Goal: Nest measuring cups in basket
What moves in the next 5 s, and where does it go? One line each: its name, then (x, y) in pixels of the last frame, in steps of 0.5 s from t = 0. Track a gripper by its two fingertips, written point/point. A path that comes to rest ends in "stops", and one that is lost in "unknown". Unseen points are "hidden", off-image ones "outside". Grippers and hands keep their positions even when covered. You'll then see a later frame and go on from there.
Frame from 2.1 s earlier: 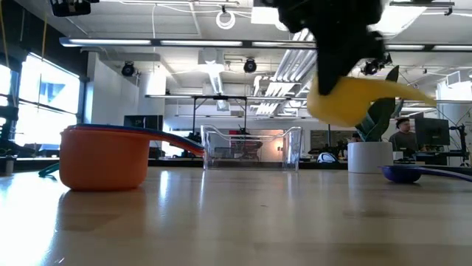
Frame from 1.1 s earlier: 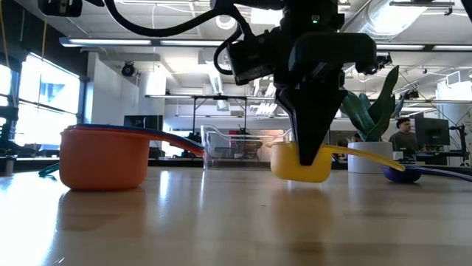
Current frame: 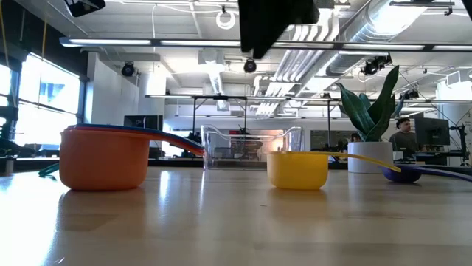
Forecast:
yellow measuring cup: (304, 168) (304, 168) (304, 168) (304, 168) (304, 168) (304, 168) (304, 168) (299, 166) (293, 148) (288, 130) (254, 116)
robot's left gripper: (103, 6)/outside outside (216, 7)/outside (257, 48)/(255, 42) (280, 84)/(277, 84) (291, 116)/(286, 119) (286, 146)/(280, 152) (285, 161)/(278, 169) (284, 162)/(283, 163) (276, 145)/(276, 145) (248, 89)/(248, 89)
robot's right gripper: (249, 53)/(258, 59) outside outside outside stops

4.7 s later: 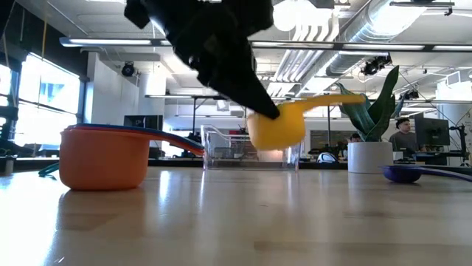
yellow measuring cup: (285, 123) (233, 111) (180, 99) (127, 87) (120, 109) (113, 132) (112, 136) stops
robot's left gripper: (276, 116)/(276, 116) (220, 77)/(220, 77) (157, 63)/(157, 63) (130, 74)/(130, 74) (115, 116)/(115, 116) (114, 118)/(113, 116) (111, 106)/(110, 100) (125, 36)/(124, 26) (100, 29)/(96, 23) (65, 41)/(60, 35) outside
robot's right gripper: outside outside (270, 7)/(276, 9) (270, 10)/(275, 12) (269, 9)/(275, 12) (269, 9)/(275, 12) (270, 16)/(275, 18) (273, 12)/(278, 17) outside/(289, 4) (292, 3)/(302, 8) (291, 2)/(301, 8)

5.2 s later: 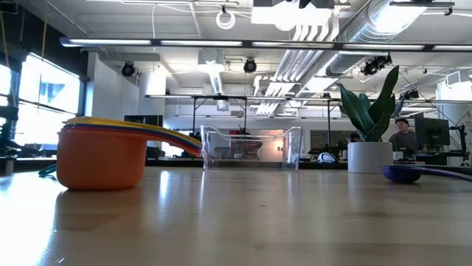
green measuring cup: hidden hidden hidden hidden hidden hidden hidden hidden hidden (18, 76) (69, 67)
robot's left gripper: outside outside outside outside outside outside outside outside outside outside (61, 89)/(62, 89)
robot's right gripper: (291, 2)/(301, 8) (291, 2)/(301, 8) (291, 3)/(300, 9) (290, 1)/(299, 7) outside/(297, 7) outside/(294, 5) outside/(288, 2) outside/(289, 2) outside/(289, 2) (273, 5)/(283, 12) (267, 28)/(275, 33)

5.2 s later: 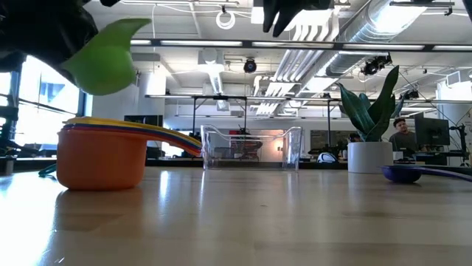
green measuring cup: (104, 61) (109, 82) (114, 103) (120, 117) (123, 122) (123, 127) (122, 132) stops
robot's left gripper: (87, 88)/(88, 87) (96, 88)/(96, 88) (89, 122)/(90, 122) (92, 129)/(98, 126) (84, 132)/(101, 126) (83, 119)/(99, 112) (95, 99)/(108, 90) (108, 41)/(113, 28) (89, 29)/(90, 18) (74, 45)/(74, 36) (72, 48)/(72, 39)
robot's right gripper: (266, 34)/(274, 38) (269, 38)/(276, 41) (270, 37)/(276, 40) (270, 37)/(276, 40) (270, 37)/(276, 40) (269, 37)/(275, 40) (270, 24)/(276, 30) outside outside outside/(115, 17) (86, 80)/(111, 97)

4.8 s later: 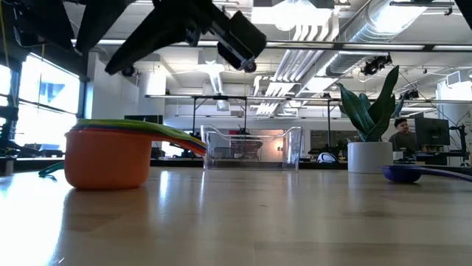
robot's left gripper: (72, 48)/(72, 39) (72, 48)/(72, 40) (72, 48)/(72, 40) (72, 49)/(71, 40) (72, 49)/(71, 40) (71, 49)/(71, 41) (75, 50)/(74, 41) (92, 61)/(94, 55) (102, 83)/(106, 80) (112, 116)/(115, 114) (110, 141)/(113, 141)
robot's right gripper: (85, 53)/(108, 71) (132, 117)/(156, 129) (132, 117)/(154, 129) (135, 131)/(156, 141) (147, 135)/(167, 143) (148, 133)/(169, 141) (112, 38)/(128, 51) (155, 56)/(166, 64) (200, 48)/(207, 54) (238, 42)/(242, 46) (246, 40)/(250, 44)

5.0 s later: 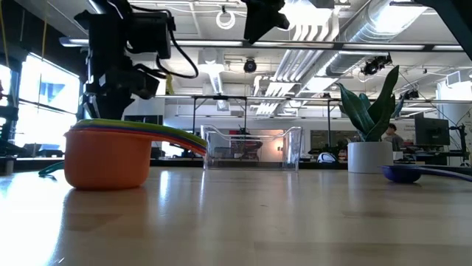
teal measuring cup: (102, 167) (102, 167) (103, 162) (102, 127) (90, 79) (57, 72) (27, 77) (7, 127) (4, 145) (0, 167) (0, 175)
robot's left gripper: (110, 141)/(113, 141) (108, 156)/(111, 157) (114, 163)/(114, 163) (121, 138)/(121, 138) (85, 67)/(85, 67) (39, 55)/(39, 54) (13, 100)/(14, 99) outside outside outside outside
robot's right gripper: (246, 40)/(250, 44) (247, 41)/(251, 44) (248, 41)/(251, 45) (247, 41)/(252, 45) (247, 38)/(254, 42) (248, 38)/(256, 42) (255, 40)/(262, 44) stops

